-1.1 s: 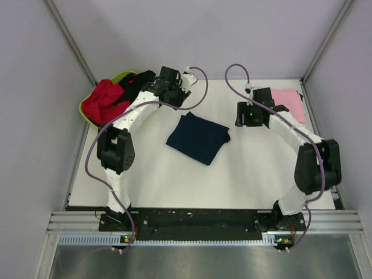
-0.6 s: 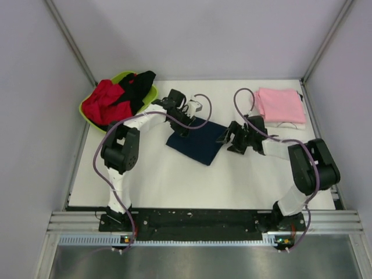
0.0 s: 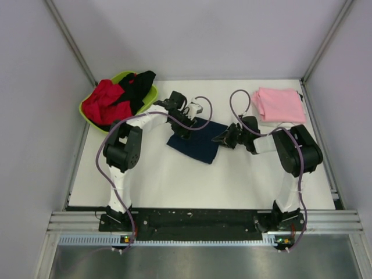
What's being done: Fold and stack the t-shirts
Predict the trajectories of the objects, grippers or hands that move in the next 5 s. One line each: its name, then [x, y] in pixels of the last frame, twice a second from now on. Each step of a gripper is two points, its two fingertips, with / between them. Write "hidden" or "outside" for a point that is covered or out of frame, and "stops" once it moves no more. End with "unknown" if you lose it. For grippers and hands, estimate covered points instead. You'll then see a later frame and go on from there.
navy folded t-shirt: [198, 139] [215, 124] [243, 113] [264, 101] [271, 99] [279, 95] [281, 100] stops
robot's left gripper: [184, 135]/[189, 139] [157, 112]/[171, 121] [153, 116]/[168, 125] [152, 116]/[166, 125] [150, 115]/[165, 125] [149, 115]/[164, 125] [149, 116]/[163, 125] [148, 117]/[163, 126] [148, 118]/[163, 127] [149, 118]/[163, 128] [150, 121]/[164, 130]
robot's right gripper: [213, 140]/[213, 140] [226, 116]/[227, 116] [254, 100]/[255, 99] [273, 86]/[274, 85] [280, 85]/[281, 85] [295, 79]/[296, 79] [297, 97]/[298, 97] [294, 97]/[308, 95] [262, 75]/[271, 75] [264, 87]/[267, 87] [268, 85]/[268, 85]

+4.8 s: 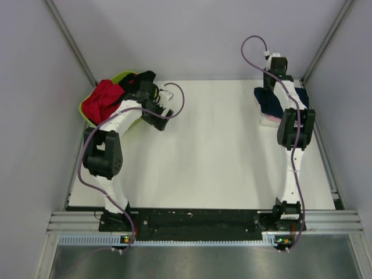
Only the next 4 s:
robot's left gripper: [149, 120]/[164, 129] [150, 121]/[164, 130] [150, 121]/[164, 131] [150, 123]/[163, 133] [150, 124]/[164, 134] [150, 126]/[164, 136] [150, 127]/[163, 136] [136, 136]/[153, 142] [130, 130]/[148, 133]
robot's right gripper: [267, 85]/[268, 85] [262, 75]/[263, 75] [252, 76]/[253, 76] [236, 93]/[249, 90] [250, 79]/[252, 78] [255, 115]/[256, 115] [249, 113]/[253, 112] [246, 133]/[265, 133] [263, 140]/[284, 144]

